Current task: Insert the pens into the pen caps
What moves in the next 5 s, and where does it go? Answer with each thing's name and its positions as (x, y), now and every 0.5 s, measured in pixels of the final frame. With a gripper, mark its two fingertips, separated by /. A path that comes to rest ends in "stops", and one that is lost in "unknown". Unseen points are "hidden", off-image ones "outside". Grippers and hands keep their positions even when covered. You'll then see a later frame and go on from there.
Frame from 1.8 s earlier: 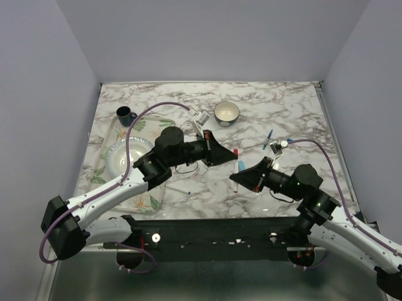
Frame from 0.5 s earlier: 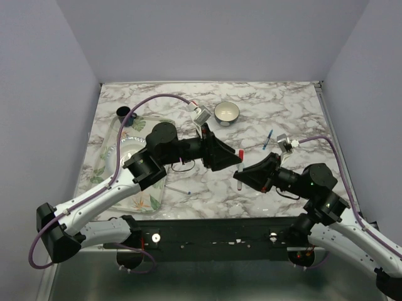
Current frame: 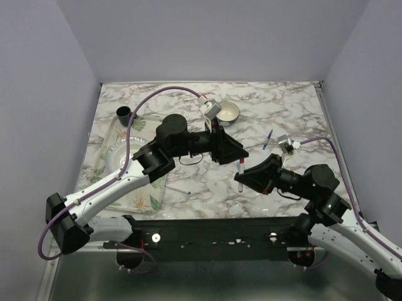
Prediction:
white marker with red cap: (241, 172) (240, 173) (239, 173) (238, 173) (237, 170) (241, 170) (245, 171) (250, 174) (252, 177) (246, 173) (237, 169)
robot's left gripper: (243, 146)/(249, 153) (246, 148)/(249, 153) (248, 155)/(248, 155) (243, 151)/(243, 151) (240, 149)/(240, 149) (243, 151)/(243, 151) (256, 152)/(256, 152) (253, 159)/(253, 159) (255, 164)/(255, 164) (241, 158)/(247, 167) (198, 141)/(215, 156)
robot's right gripper: (235, 175)/(235, 174) (234, 176)/(235, 175) (234, 177)/(234, 175) (232, 173)/(233, 172) (234, 170)/(234, 168) (237, 171)/(237, 170) (239, 171)/(239, 169) (247, 173)/(247, 172) (251, 175)/(251, 173) (239, 171)/(239, 169) (235, 166)/(235, 165)

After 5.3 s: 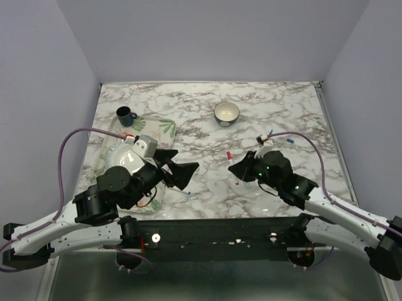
white marker with red cap: (232, 168) (230, 176) (227, 174) (226, 174) (226, 174) (226, 174) (226, 174) hidden (226, 174) stops
white pen with blue tip: (178, 189) (178, 189) (178, 189) (178, 189) (178, 189) (178, 189) (182, 187) (212, 185) (220, 161) (230, 159) (233, 158)
robot's left gripper: (179, 151)/(198, 163) (145, 150)/(166, 156) (137, 150)/(157, 155) (128, 152)/(147, 156) (124, 153)/(142, 157) (124, 153)/(142, 157) (127, 154)/(145, 157) (163, 169)/(180, 171) (194, 178)/(209, 183) (224, 174)/(234, 179) (233, 172)/(242, 176)
robot's right gripper: (231, 166)/(232, 166) (229, 175)/(230, 175) (224, 172)/(228, 172) (209, 170)/(214, 168) (175, 183)/(179, 180) (176, 189)/(180, 186) (186, 185)/(186, 185) (212, 183)/(212, 183) (221, 160)/(221, 160) (232, 159)/(232, 159) (234, 159)/(234, 159)

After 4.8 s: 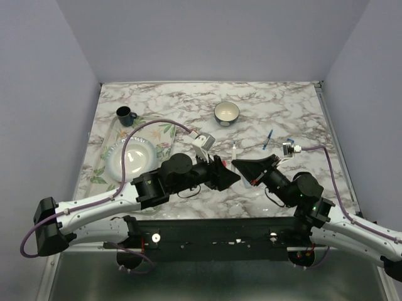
white pen with blue tip: (233, 158) (234, 158) (228, 153) (204, 148) (191, 146) (187, 145) stops
small blue pen cap: (290, 140) (290, 140) hidden hidden (290, 140) (290, 140) (290, 140) (290, 141) (290, 149) (273, 154) hidden
robot's left gripper: (231, 172)/(240, 177) (237, 170)/(239, 171) (232, 164)/(232, 164) (201, 154)/(201, 154) (192, 152)/(192, 153) (188, 151)/(189, 151) stops
robot's right gripper: (234, 159)/(234, 159) (234, 160)/(234, 160) (234, 155)/(238, 154) (255, 114)/(268, 123) (287, 130)/(292, 141) (296, 136)/(299, 145) (294, 139)/(296, 146) (292, 140)/(294, 146) (292, 150)/(292, 151) (273, 151)/(273, 151) (268, 165)/(268, 165)

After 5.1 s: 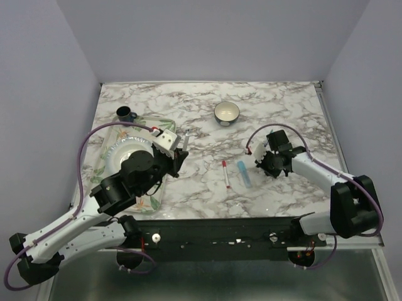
white pen with blue tip: (185, 145) (183, 145) (183, 144) (182, 144) (181, 144) (182, 144) (200, 151) (226, 161) (231, 160) (234, 160) (234, 157)
small blue pen cap: hidden hidden hidden hidden (269, 171) (268, 171) (269, 156) (271, 134) (258, 137) (244, 142) (247, 134)
robot's left gripper: (186, 151)/(187, 151) (185, 150)/(186, 151) (183, 150)/(184, 150) (182, 150)/(183, 150) (183, 150)/(183, 150) (183, 150)/(184, 150) (189, 152)/(189, 153) (225, 167)/(226, 168) (233, 165)/(234, 166) (234, 170)/(234, 170) (233, 169)/(233, 170)
robot's right gripper: (268, 172)/(268, 172) (264, 170)/(269, 161) (261, 134)/(272, 138) (274, 166)/(274, 175) (273, 170)/(272, 178) (270, 169)/(270, 173) (274, 171)/(274, 171) (273, 134)/(273, 134) (257, 137)/(257, 137) (245, 140)/(245, 140) (247, 132)/(247, 132)

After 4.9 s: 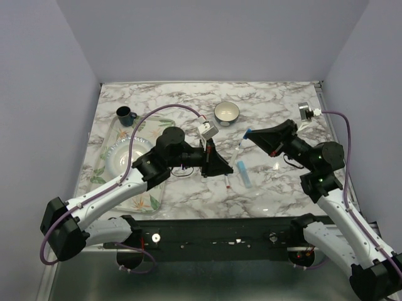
white pen with blue tip: (234, 157) (234, 157) (232, 159) (232, 163) (233, 165) (237, 164) (240, 160) (241, 158) (242, 157) (243, 119) (235, 117)
small blue pen cap: (247, 134) (244, 136) (241, 141) (241, 149) (242, 151) (245, 150) (250, 148) (252, 147) (252, 144) (248, 101) (239, 98)
robot's left gripper: (233, 169)/(234, 170) (233, 169)/(233, 169) (232, 170)/(232, 170) (230, 172)/(230, 173) (231, 173)/(232, 173) (233, 170)/(234, 170) (237, 165)/(237, 166) (237, 164)/(238, 164) (237, 160)/(238, 161) (243, 129)/(243, 129) (237, 121)/(238, 121)
robot's right gripper: (247, 132)/(247, 132) (244, 134)/(244, 134) (240, 140)/(240, 140) (240, 148)/(240, 148) (241, 151)/(241, 151) (245, 150)/(245, 150) (249, 148)/(249, 148) (250, 147)/(250, 147) (251, 146)/(251, 146) (234, 164)/(234, 164) (244, 175)/(246, 173)

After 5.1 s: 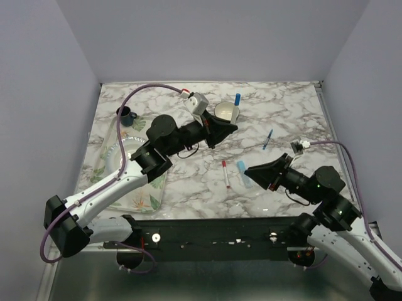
white pen with blue tip: (234, 118) (227, 130) (227, 132) (228, 137) (229, 142) (227, 148) (225, 151) (226, 153) (226, 155) (230, 159) (231, 161)
small blue pen cap: (237, 99) (231, 114) (232, 116) (233, 121) (235, 127) (232, 134) (231, 139) (232, 140) (233, 142) (237, 145) (240, 148)
robot's left gripper: (236, 123)/(236, 124) (229, 136)/(230, 137) (230, 139)/(230, 140) (232, 140)/(234, 145) (236, 144)/(236, 144) (231, 152)/(231, 152) (230, 157)/(230, 157) (231, 158)/(231, 158) (232, 158)/(232, 158) (235, 162)/(235, 162) (236, 163)/(236, 163)
robot's right gripper: (245, 170)/(248, 168) (236, 134)/(243, 128) (226, 126)/(229, 124) (226, 130)/(226, 130) (229, 135)/(229, 135) (233, 142)/(238, 129) (227, 129)/(232, 120) (227, 132)/(231, 124) (226, 134)/(228, 131) (231, 138)/(231, 138) (233, 141)/(233, 141)

